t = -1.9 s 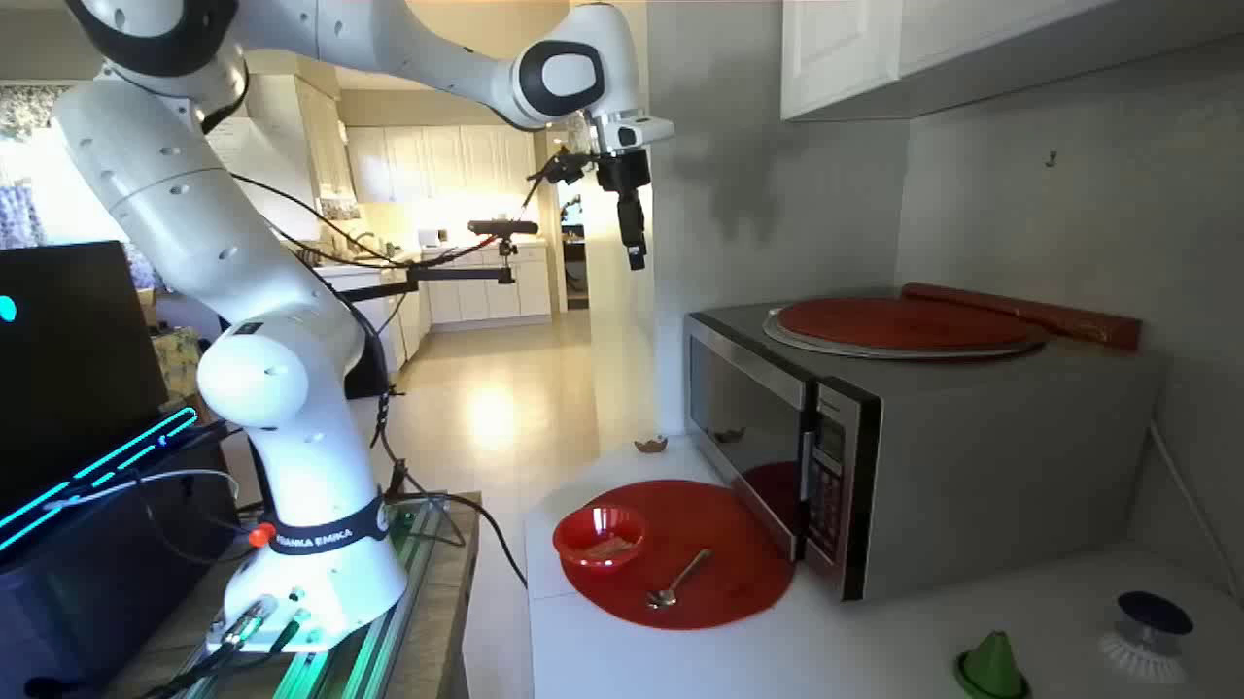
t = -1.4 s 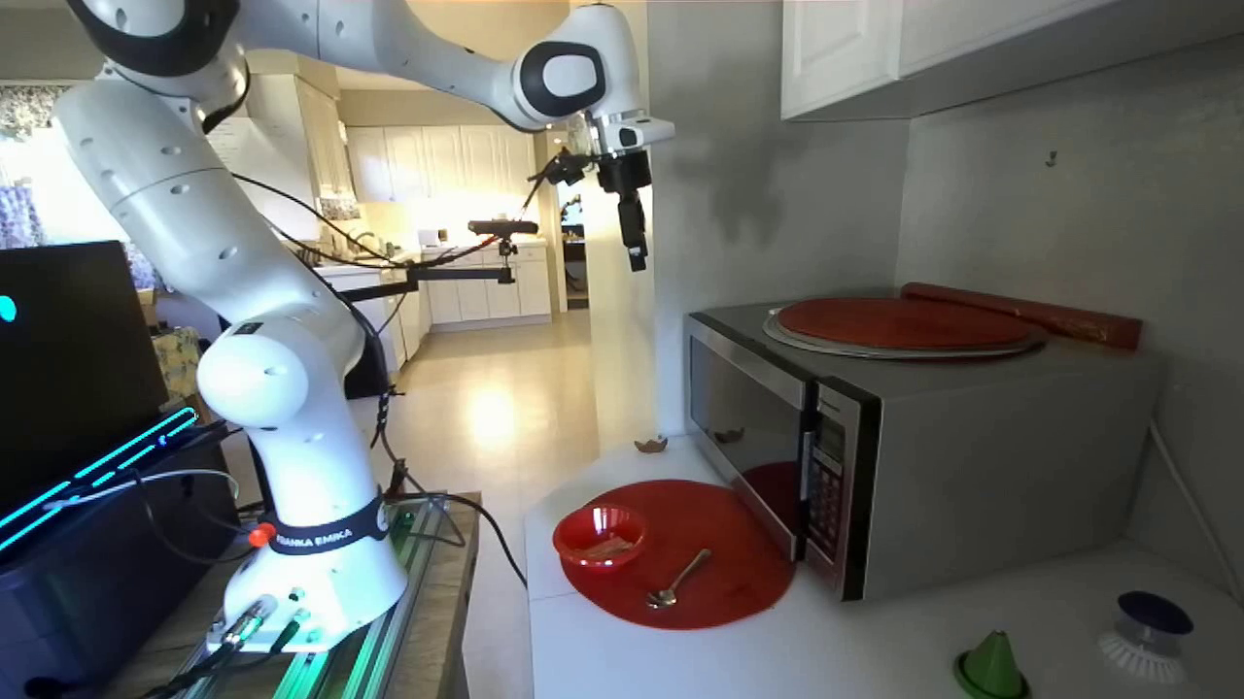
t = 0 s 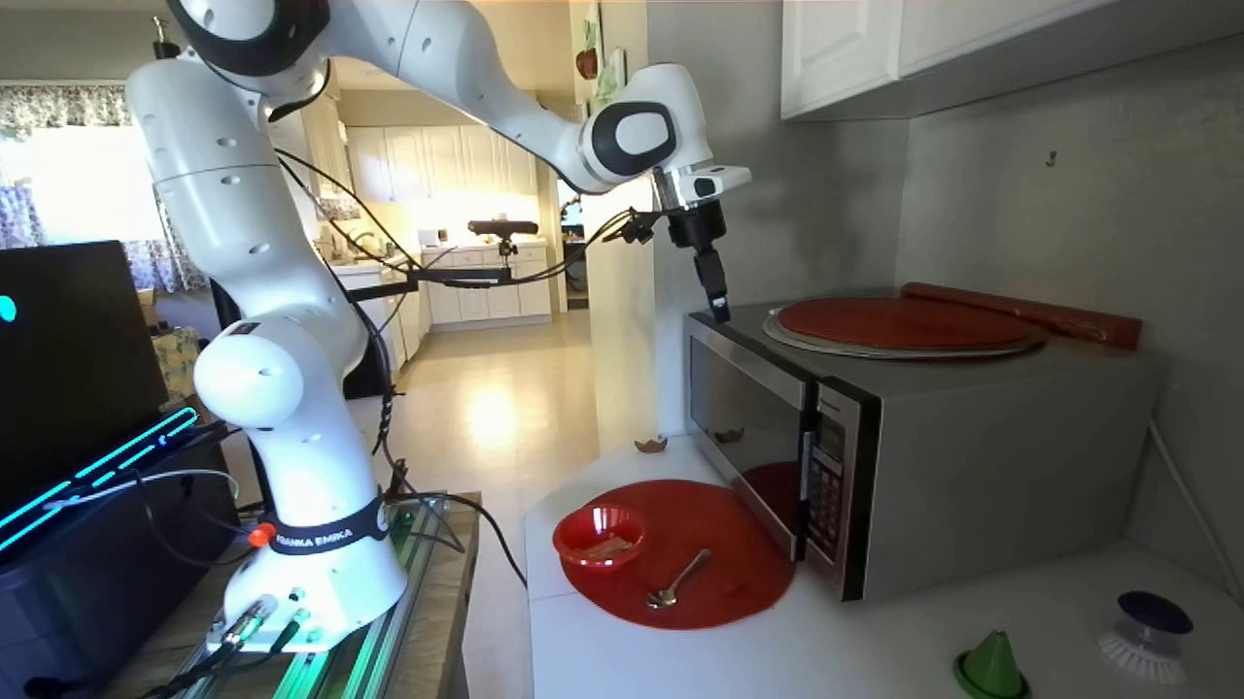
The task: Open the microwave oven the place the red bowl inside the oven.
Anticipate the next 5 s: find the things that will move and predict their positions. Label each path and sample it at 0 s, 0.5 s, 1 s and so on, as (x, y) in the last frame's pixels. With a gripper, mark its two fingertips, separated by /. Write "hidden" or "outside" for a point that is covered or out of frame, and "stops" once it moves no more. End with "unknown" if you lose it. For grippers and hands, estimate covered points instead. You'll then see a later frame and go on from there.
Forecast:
gripper: (725, 321)/(719, 309) (738, 319)/(731, 310) (754, 323)/(748, 321) (768, 325)/(768, 325) (778, 329)/(778, 329) (776, 332)/(776, 332) (778, 340)/(778, 340) (791, 355)/(791, 355) (799, 360)/(799, 360) (792, 362)/(792, 362) (757, 365)/(756, 365)

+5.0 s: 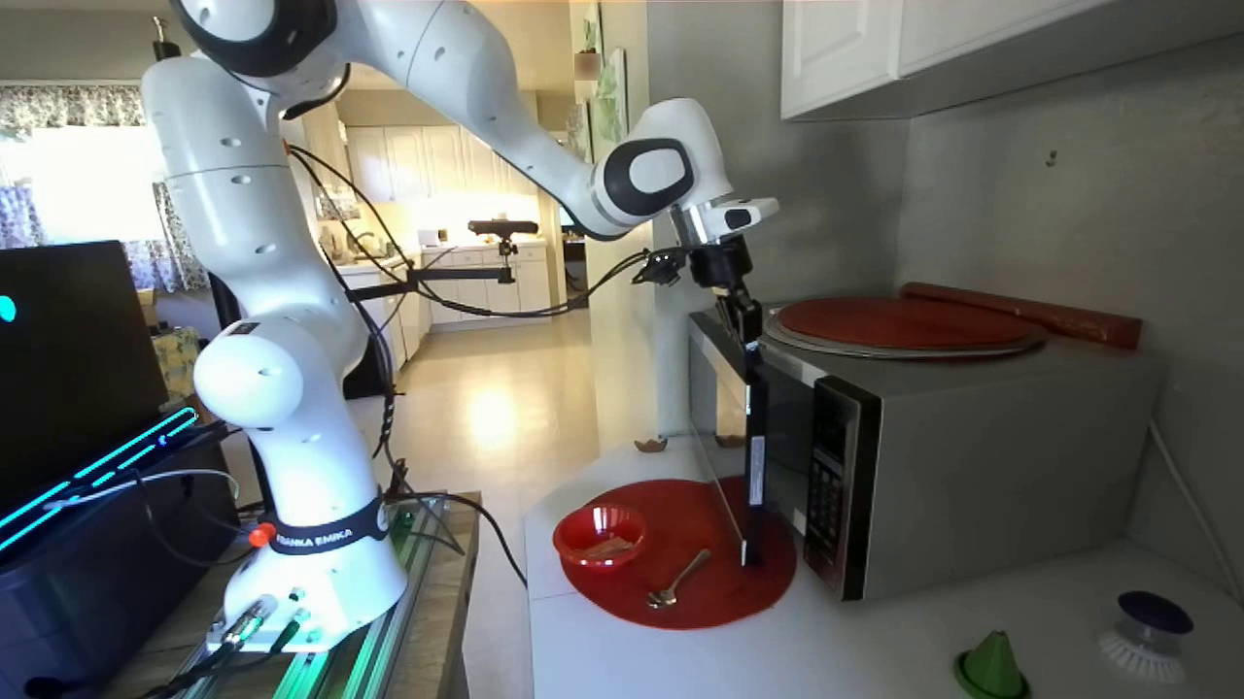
microwave door: (725, 429) (711, 433) (706, 435) (704, 435) (702, 435) (698, 435) (691, 435) (685, 435) stops
gripper: (757, 365)/(756, 365) (766, 375)/(766, 375) (766, 411)/(766, 411) (751, 412)/(751, 412) (738, 412)/(738, 412) (730, 404)/(730, 404) (712, 399)/(712, 398) (698, 398)/(698, 398) (704, 395)/(699, 390) (746, 378)/(734, 362) (659, 373)/(666, 336)

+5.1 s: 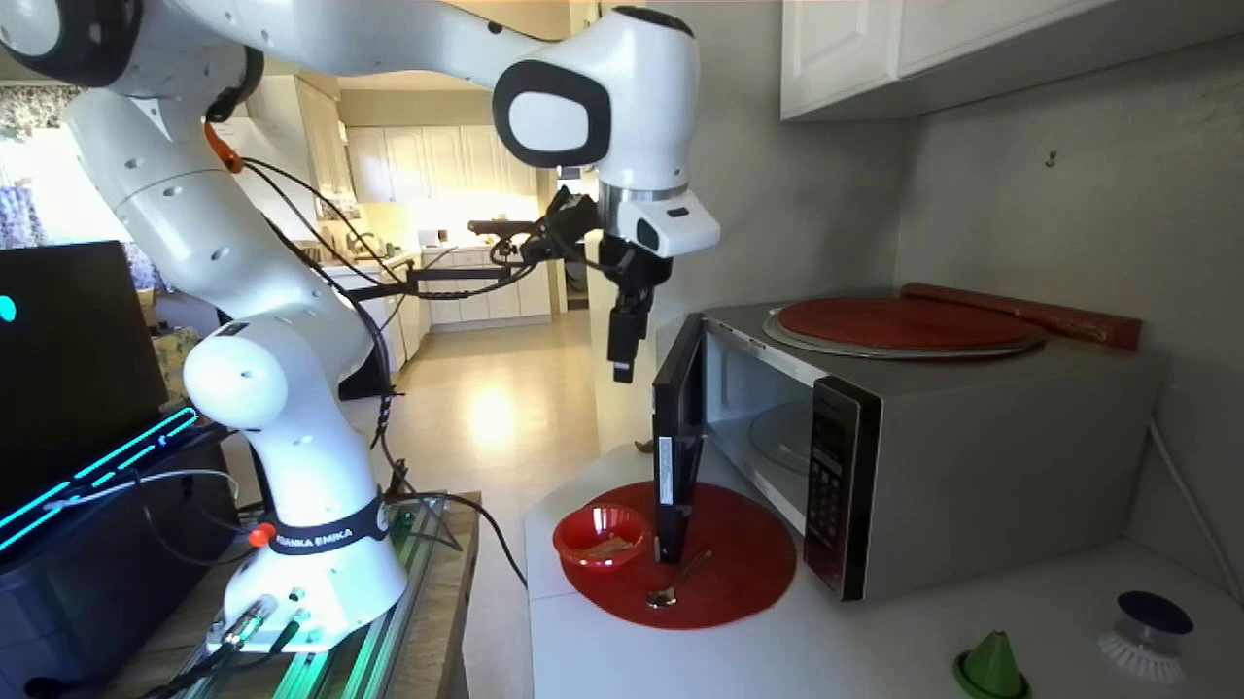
gripper: (627, 380)/(641, 341) (600, 396)/(619, 356) (600, 397)/(619, 356) (592, 426)/(604, 376) (571, 479)/(586, 418) (570, 491)/(587, 430) (586, 524)/(607, 461) (596, 550)/(617, 486) (594, 550)/(615, 487) (602, 572)/(617, 508) (608, 593)/(620, 530)

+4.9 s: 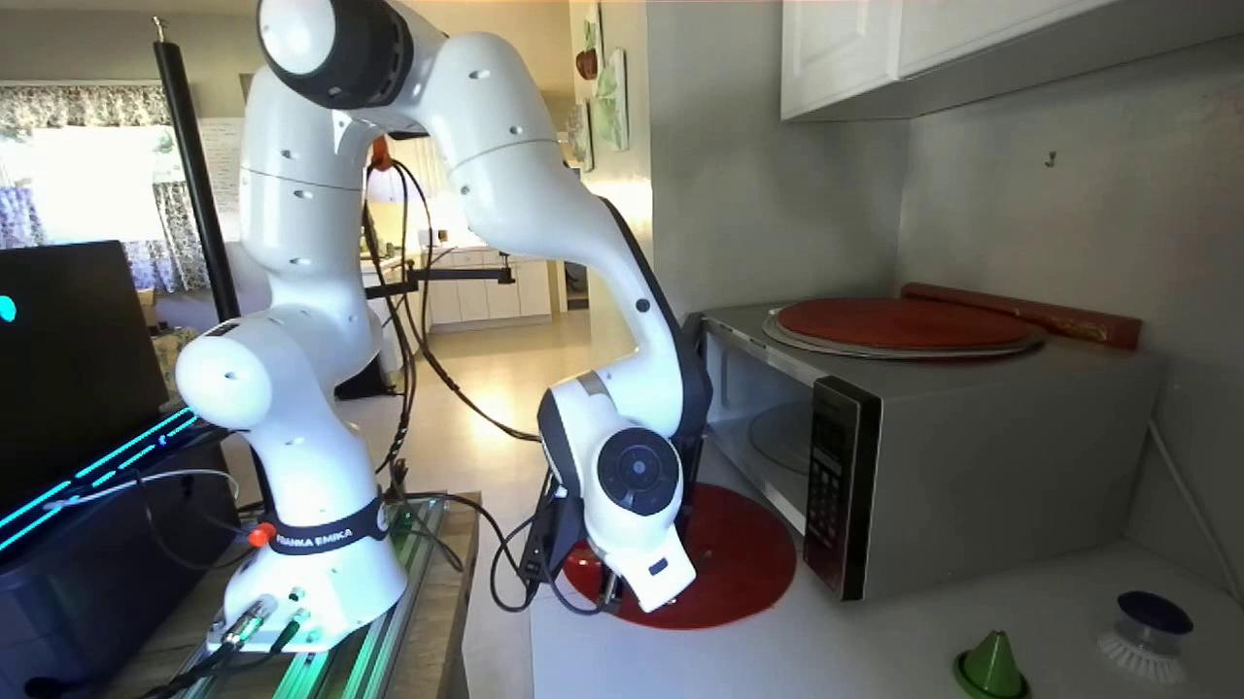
red bowl: (601, 538) (601, 538) (607, 541) (615, 539) (610, 545) (618, 571) (691, 589) (776, 617) (803, 637) stops
gripper: (607, 592)/(620, 529) (613, 595)/(624, 535) (618, 579)/(623, 551) (620, 556)/(620, 552) (611, 551)/(611, 548) (601, 576)/(602, 573) (692, 601)/(693, 598) (771, 643)/(772, 640) (800, 687)/(806, 666) (790, 693)/(804, 625) (738, 646)/(747, 553)

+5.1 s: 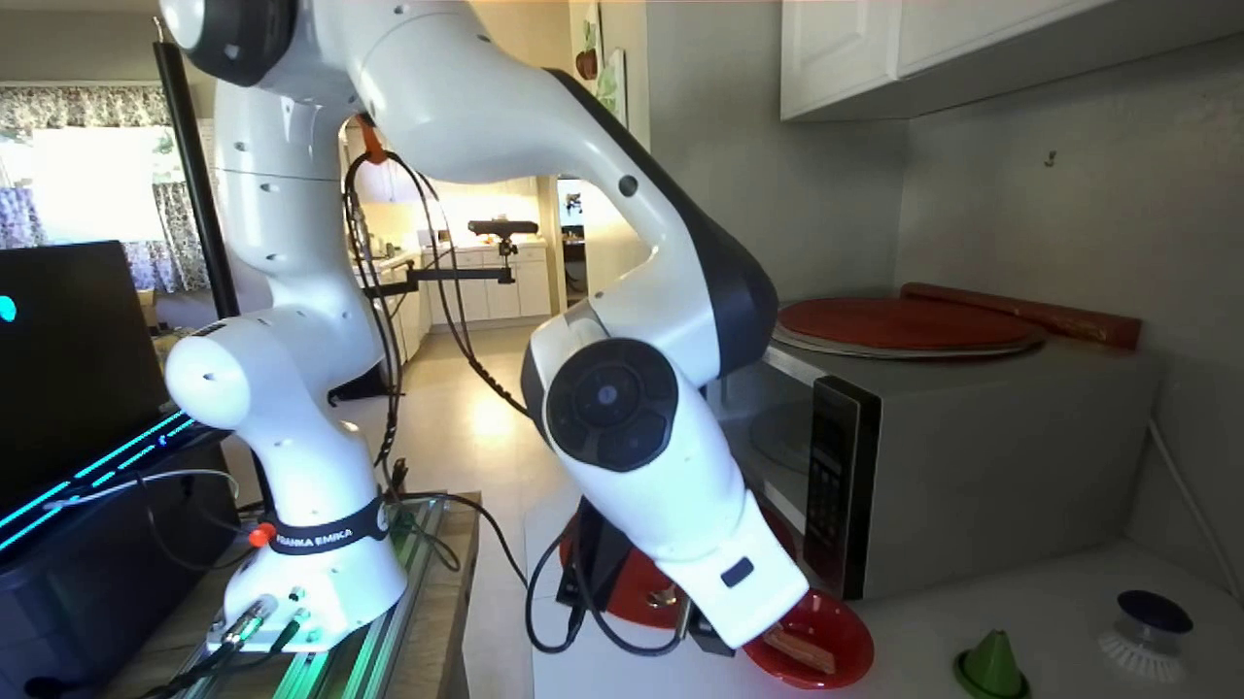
microwave door: (694, 435) (694, 435) (694, 435) (689, 435) (665, 432) (638, 427) (620, 419) stops
gripper: (729, 628)/(738, 538) (702, 492)/(706, 419) (692, 449)/(692, 385) (686, 442)/(685, 380) (643, 439)/(644, 379) (585, 432)/(585, 372) (565, 403)/(564, 341) (635, 458)/(633, 396) (703, 542)/(713, 473) (746, 638)/(768, 560) (750, 642)/(773, 564)

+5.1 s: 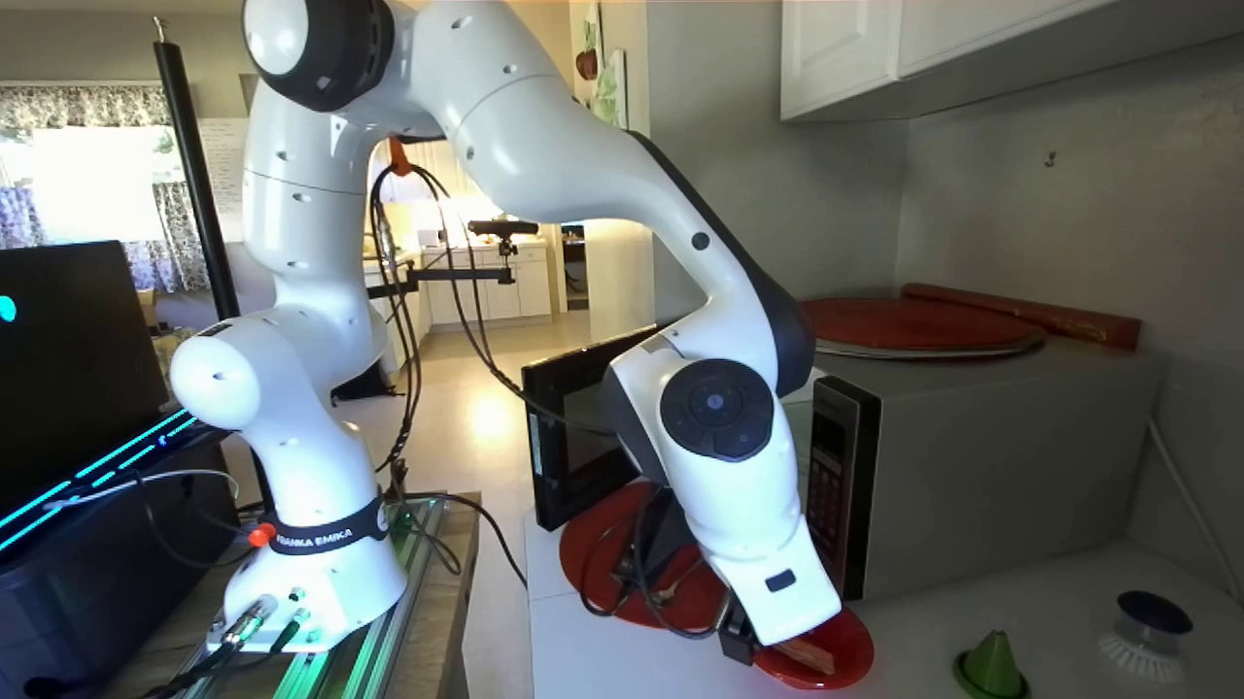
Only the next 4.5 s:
gripper: (749, 643)/(772, 565) (735, 669)/(763, 590) (734, 681)/(765, 607) (760, 672)/(782, 614) (763, 674)/(785, 617) (778, 663)/(797, 608) (793, 640)/(807, 596) (801, 607)/(802, 605) (800, 603)/(800, 603) (793, 611)/(799, 591)

